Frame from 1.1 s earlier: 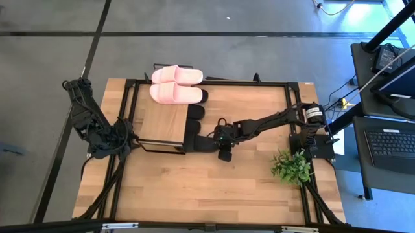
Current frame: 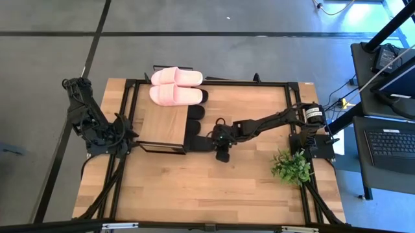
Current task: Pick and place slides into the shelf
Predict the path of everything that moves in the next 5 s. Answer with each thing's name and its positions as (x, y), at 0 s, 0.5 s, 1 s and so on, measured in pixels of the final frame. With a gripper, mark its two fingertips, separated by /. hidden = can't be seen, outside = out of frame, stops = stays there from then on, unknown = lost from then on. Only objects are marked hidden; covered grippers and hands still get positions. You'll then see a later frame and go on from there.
black slide sandal: (195, 144) (191, 143) (187, 143) (181, 143) (177, 143) stops
robot's left gripper: (139, 137)/(141, 145) (140, 137)/(141, 144) (140, 136)/(142, 144) (140, 137)/(142, 144) (140, 137)/(142, 145) (144, 140)/(143, 149) (144, 132)/(140, 142) (145, 112)/(146, 121) (146, 121)/(145, 130) (149, 127)/(146, 137) (157, 117)/(157, 126)
robot's right gripper: (216, 151)/(216, 147) (211, 150)/(212, 146) (206, 149)/(207, 145) (204, 149)/(204, 145) (199, 149)/(199, 145) (208, 148)/(208, 143) (225, 138)/(225, 133) (241, 131)/(241, 126) (249, 124)/(249, 119) (250, 119)/(250, 114) (250, 119)/(250, 114)

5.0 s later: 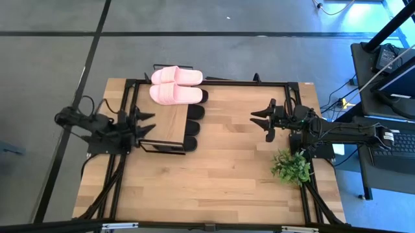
robot's left gripper: (157, 117)/(157, 126) (155, 103)/(158, 111) (152, 97)/(156, 104) stops
robot's right gripper: (250, 119)/(250, 114) (250, 119)/(250, 114) (250, 120)/(250, 115) (251, 118)/(252, 113) (256, 115)/(257, 110) (261, 117)/(262, 112) stops

